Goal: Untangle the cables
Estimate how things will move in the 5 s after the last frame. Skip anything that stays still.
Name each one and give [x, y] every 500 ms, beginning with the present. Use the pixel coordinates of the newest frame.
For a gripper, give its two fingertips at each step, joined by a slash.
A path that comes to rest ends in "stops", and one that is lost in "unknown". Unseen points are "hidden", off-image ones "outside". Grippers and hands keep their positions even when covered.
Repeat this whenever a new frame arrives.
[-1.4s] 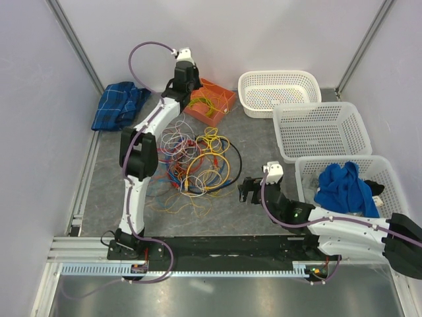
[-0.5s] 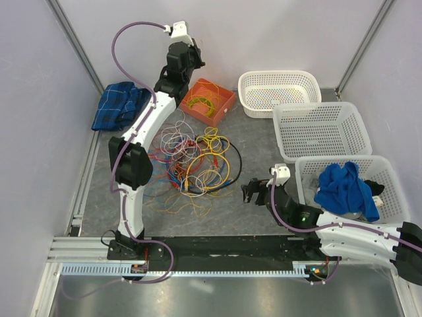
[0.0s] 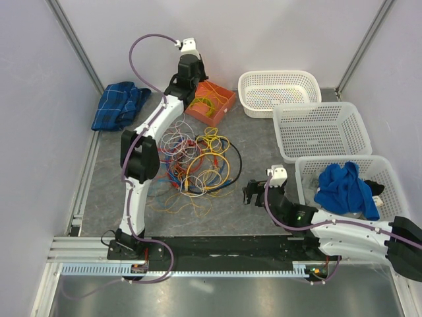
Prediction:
short thin white wire: [201, 181] [201, 181] [201, 181] [201, 181] [203, 181] [204, 181] [202, 171] [199, 158] [196, 146] [198, 145] [201, 141]
robot's left gripper: [202, 68]/[202, 68] [196, 75]/[202, 74] [185, 79]/[204, 75] [200, 133]/[220, 130] [192, 173]/[212, 170] [205, 177]/[209, 177] [206, 159]/[206, 159] [199, 132]/[199, 132] [205, 126]/[205, 126] [208, 127]/[208, 127] [201, 127]/[201, 127]
robot's right gripper: [244, 188]/[265, 186] [243, 187]/[264, 185] [243, 188]/[264, 186] [241, 187]/[262, 185] [243, 188]/[263, 187] [246, 189]/[266, 189] [248, 187]/[268, 187] [240, 165]/[261, 161] [209, 163]/[228, 154] [189, 161]/[207, 151] [198, 149]/[198, 149]

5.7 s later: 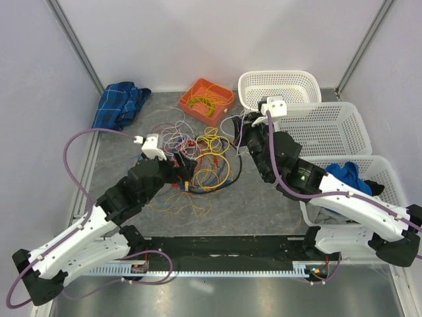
short thin white wire: [235, 133] [230, 144] [242, 133] [266, 129] [291, 113] [305, 129] [303, 137] stops
robot's left gripper: [175, 162]/[195, 161] [175, 173]/[195, 170] [176, 174]/[197, 170] [177, 177]/[194, 172] [188, 187]/[204, 181] [190, 190]/[206, 185] [190, 191]/[206, 185] [187, 178]/[205, 171] [182, 173]/[201, 165] [185, 159]/[204, 151] [195, 164]/[197, 164]
robot's right gripper: [234, 114]/[234, 114] [227, 121]/[227, 121] [241, 110]/[241, 110] [274, 100]/[274, 100] [298, 87]/[298, 87] [313, 110]/[313, 110] [292, 115]/[307, 129] [233, 145]/[252, 147] [223, 184]/[241, 179] [229, 183]/[246, 179] [235, 179]/[253, 175]

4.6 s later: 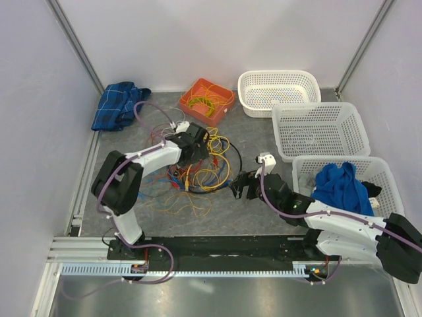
thick yellow network cable: [208, 171] [213, 165] [207, 159] [201, 153] [201, 146] [202, 124] [203, 104] [203, 89] [205, 87] [207, 100] [208, 100]
robot's left gripper: [186, 163]/[203, 157] [196, 165]/[196, 165] [187, 137]/[187, 137] [182, 151]/[182, 151] [182, 155]/[182, 155] [170, 156]/[191, 155] [159, 160]/[180, 155] [161, 171]/[181, 164] [161, 178]/[179, 170] stops
robot's right gripper: [230, 184]/[247, 180] [237, 179]/[255, 175] [237, 174]/[255, 170] [218, 153]/[237, 147] [214, 145]/[221, 143] [219, 126]/[219, 126] [234, 101]/[234, 101] [223, 87]/[223, 87] [223, 86]/[223, 86] [216, 95]/[233, 100] [212, 109]/[231, 110]

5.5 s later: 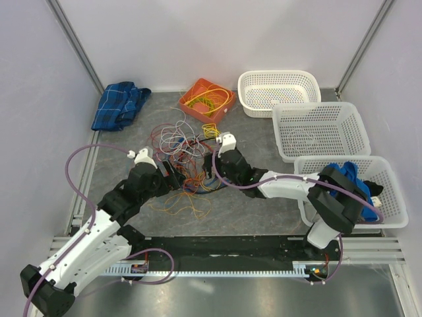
thin orange wire: [190, 175] [190, 175] [193, 173] [202, 163] [207, 163] [209, 164] [206, 155] [201, 142] [202, 114] [206, 115] [208, 118]
robot's left gripper: [166, 184]/[184, 177] [167, 186]/[184, 179] [167, 185]/[184, 178] [162, 173]/[180, 167] [176, 154]/[190, 152] [195, 151]/[207, 155] [209, 151]/[209, 151] [199, 113]/[199, 113] [188, 85]/[188, 85] [190, 87]/[190, 87] [193, 97]/[193, 97]
robot's right gripper: [204, 166]/[221, 160] [194, 182]/[206, 176] [197, 174]/[197, 174] [211, 142]/[211, 142] [220, 148]/[220, 148] [225, 149]/[225, 149] [224, 151]/[224, 151] [230, 156]/[247, 146] [223, 155]/[240, 146] [207, 147]/[224, 137] [199, 142]/[216, 132]

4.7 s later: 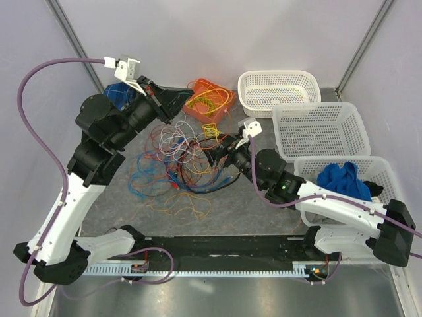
thin orange wire: [209, 116] [207, 120] [201, 118] [208, 132] [211, 140] [221, 135] [242, 107] [260, 81] [264, 73] [278, 68] [275, 92]
robot's left gripper: [192, 90]/[192, 90] [188, 95]/[188, 95] [183, 95]/[183, 95] [203, 116]/[203, 116] [204, 126]/[204, 126] [197, 123]/[205, 126] [172, 130]/[191, 130] [171, 156]/[188, 153] [177, 167]/[193, 164] [179, 175]/[194, 170] [180, 176]/[195, 171]
robot's right gripper: [201, 145]/[219, 135] [204, 149]/[222, 139] [231, 150]/[252, 142] [215, 135]/[237, 125] [208, 127]/[222, 121] [220, 119]/[220, 119] [252, 74]/[252, 74] [276, 49]/[276, 49] [284, 31]/[284, 31] [294, 29]/[294, 29] [276, 46]/[289, 61]

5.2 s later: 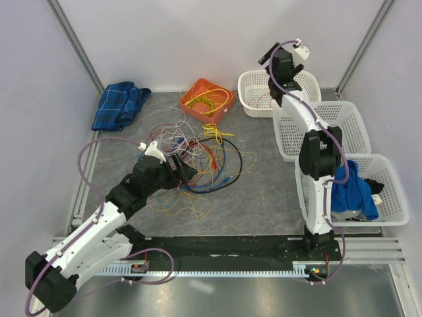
thick black cable: [212, 165] [212, 165] [212, 165] [213, 164] [215, 162] [221, 164] [225, 166] stops
blue network cable: [196, 168] [196, 168] [196, 168] [198, 167] [202, 165] [209, 167] [213, 170] [218, 174] [222, 175] stops
red network cable: [191, 162] [192, 162] [193, 162] [195, 162] [202, 161] [210, 165] [214, 168] [217, 171] stops
long coiled white cable: [180, 139] [180, 139] [180, 139] [180, 138] [182, 138] [185, 140] stops
robot's left gripper: [181, 176]/[195, 171] [174, 173]/[190, 168] [174, 176]/[189, 170] [171, 172]/[186, 166] [168, 150]/[180, 148] [196, 154]/[208, 156] [205, 159]/[217, 164] [188, 177]/[206, 172] [189, 179]/[207, 173] [191, 178]/[210, 171] [199, 174]/[199, 174]
robot's right gripper: [267, 56]/[283, 70] [205, 129]/[224, 130] [202, 154]/[213, 152] [205, 151]/[205, 151] [208, 139]/[208, 139] [212, 140]/[212, 140] [212, 138]/[212, 138] [224, 146]/[224, 146] [227, 153]/[227, 153] [227, 157]/[227, 157] [229, 161]/[229, 161]

